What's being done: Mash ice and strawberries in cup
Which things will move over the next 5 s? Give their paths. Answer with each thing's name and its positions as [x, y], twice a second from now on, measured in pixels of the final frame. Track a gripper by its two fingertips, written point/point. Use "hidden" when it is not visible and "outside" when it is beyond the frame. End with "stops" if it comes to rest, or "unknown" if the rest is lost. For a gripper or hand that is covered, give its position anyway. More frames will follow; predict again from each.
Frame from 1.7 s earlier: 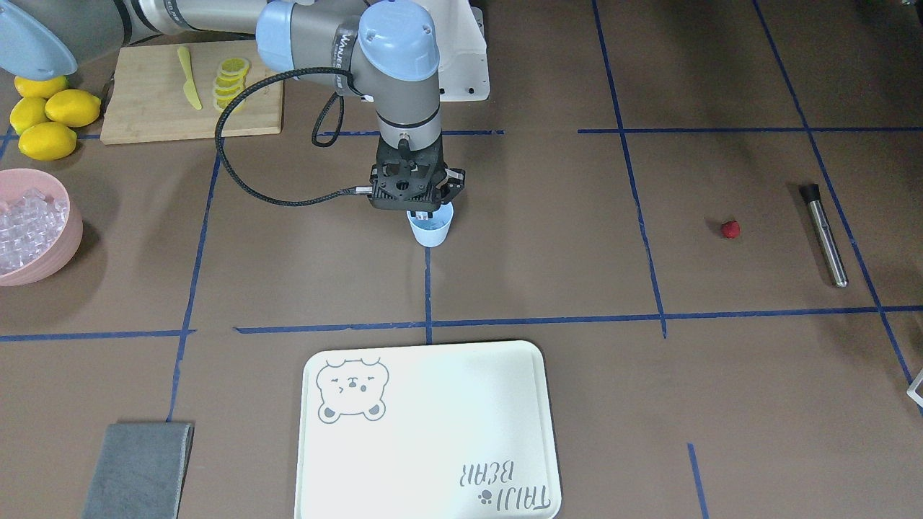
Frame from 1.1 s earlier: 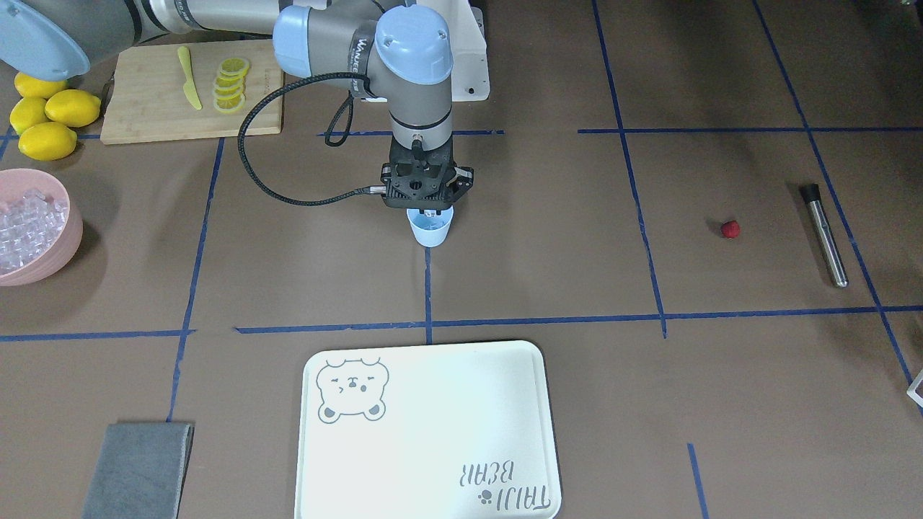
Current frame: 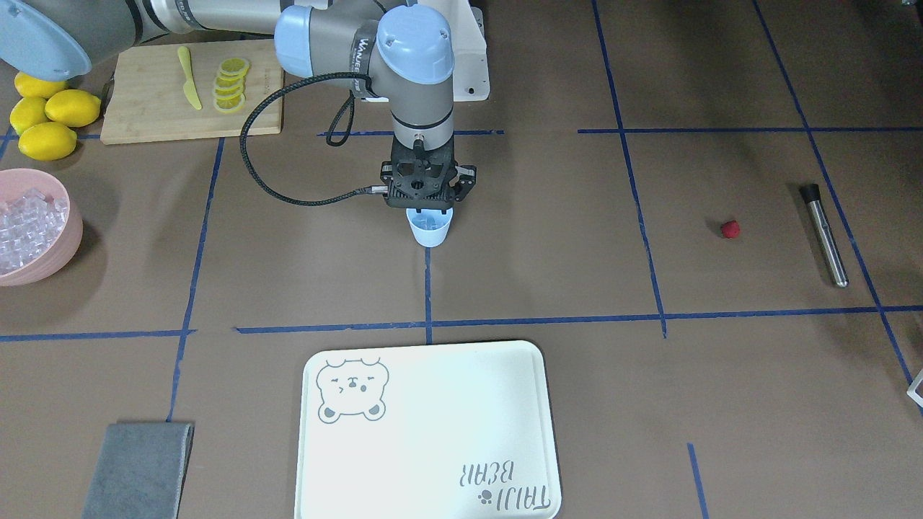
robot's left gripper: outside outside outside [856, 220]/[805, 213] [773, 230]/[727, 229] [759, 238]/[715, 238] [755, 239]/[713, 239] [748, 237]/[707, 236] [749, 235]/[710, 234] [746, 235]/[711, 234] [737, 234]/[719, 233]
robot's right gripper: [444, 214]/[421, 212] [462, 209]/[415, 208] [468, 209]/[411, 208] [406, 233]/[344, 233] [152, 254]/[79, 269] outside outside stops

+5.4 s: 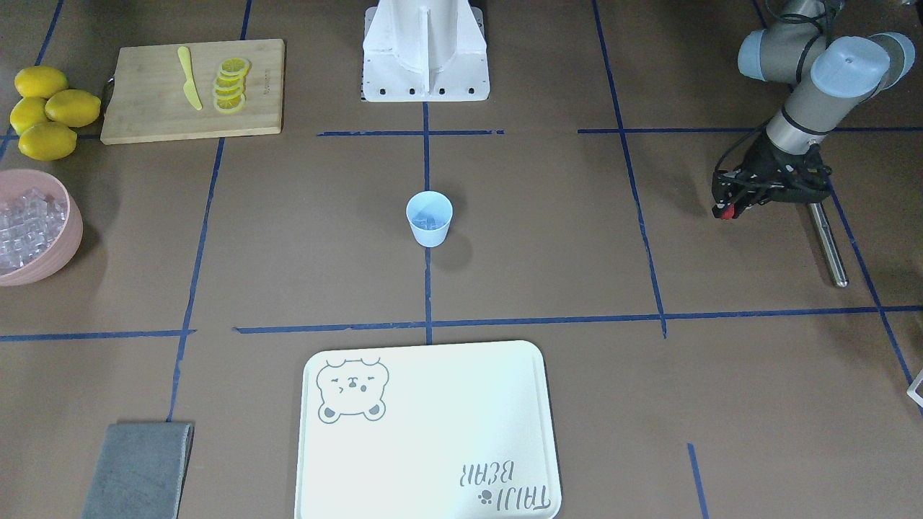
red strawberry: [727, 212] [659, 217] [585, 217] [499, 205] [439, 198] [437, 199] [436, 206] [436, 218] [436, 225] stops
robot's left gripper: [728, 217]/[713, 216] [687, 222]/[671, 221] [584, 217]/[567, 219] [475, 204]/[457, 206] [441, 200]/[423, 202] [440, 200]/[423, 203] [443, 200]/[419, 204] [455, 196]/[410, 202] [507, 206]/[454, 211] [641, 210]/[585, 208] [801, 200]/[744, 195]

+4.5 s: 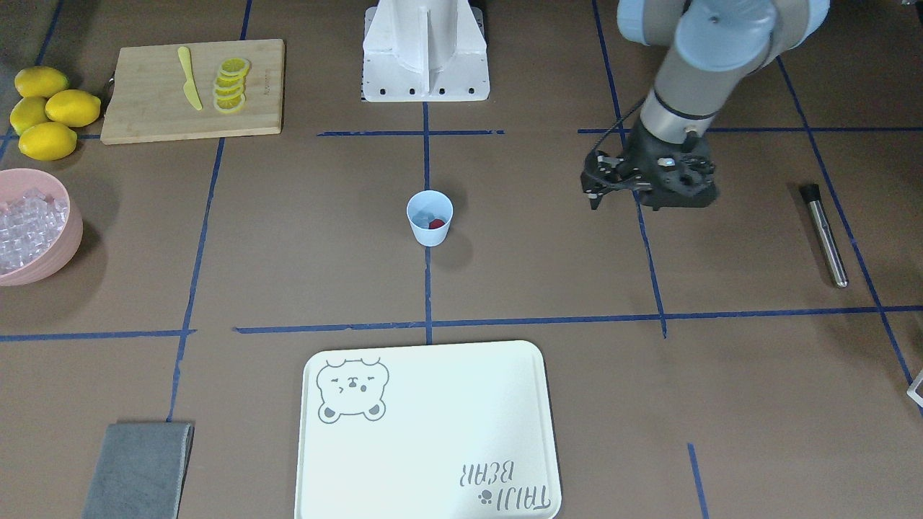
robot's left gripper: [651, 209]/[595, 207] [808, 200]/[750, 194] [850, 225]/[796, 222] [861, 246]/[813, 245] [865, 257]/[818, 258] [863, 261]/[818, 263] [864, 262]/[819, 264] [854, 262]/[809, 263] [849, 263]/[807, 264] [834, 265]/[816, 265] [829, 261]/[815, 260]

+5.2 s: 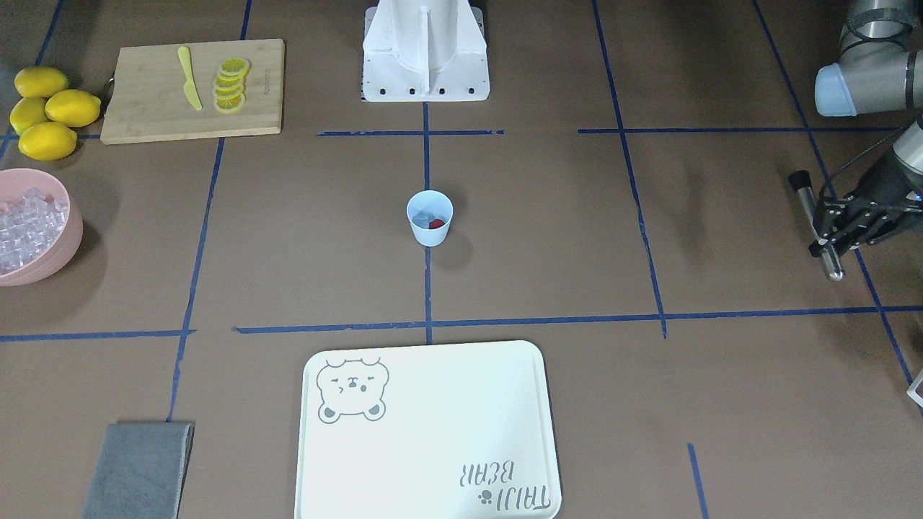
steel muddler with black tip: [816, 225] [734, 229] [652, 231] [570, 195] [504, 172] [473, 180] [449, 188] [441, 199] [437, 204] stops
robot's left gripper: [827, 260]/[811, 257] [803, 273]/[782, 266] [663, 256]/[642, 245] [588, 219]/[566, 206] [498, 167]/[478, 153] [481, 167]/[461, 154] [453, 201]/[434, 188] [448, 202]/[431, 190] [442, 205]/[425, 193] [443, 219]/[426, 208] [440, 220]/[424, 209]

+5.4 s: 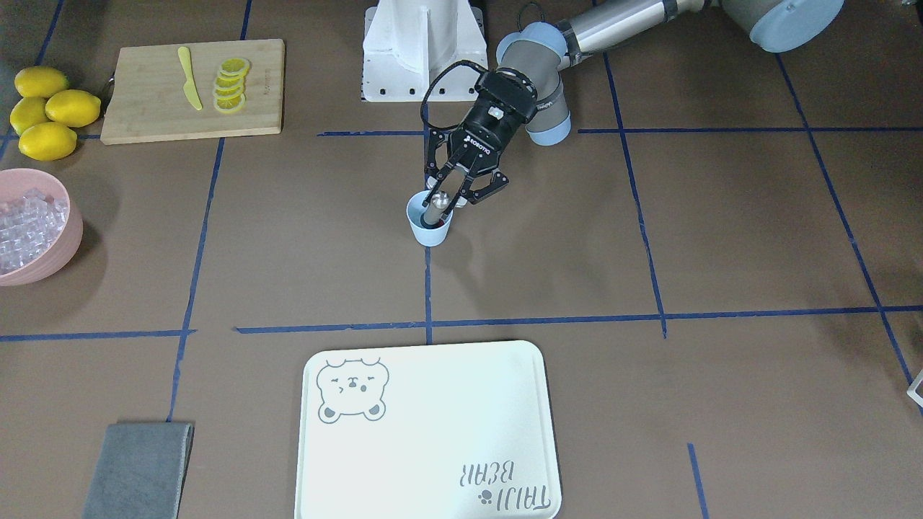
steel muddler with black tip: [434, 211] [437, 185] [439, 160] [537, 182] [668, 222] [738, 219] [786, 202] [806, 208] [826, 213] [833, 218] [827, 223]
robot's left gripper: [439, 218]/[423, 208] [435, 200]/[418, 187] [437, 149]/[419, 133] [527, 222]/[510, 207] [676, 270]/[661, 261] [763, 247]/[752, 245] [800, 236]/[787, 236] [829, 237]/[815, 237] [843, 245]/[828, 245] [850, 248]/[833, 248] [873, 244]/[826, 245]

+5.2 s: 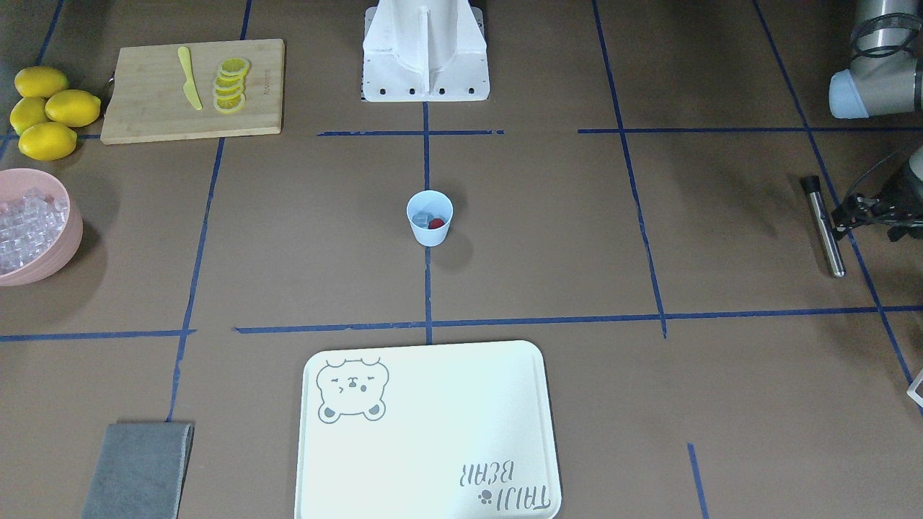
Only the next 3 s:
robot's left gripper: [887, 240]/[835, 239] outside/[904, 215] outside outside stops

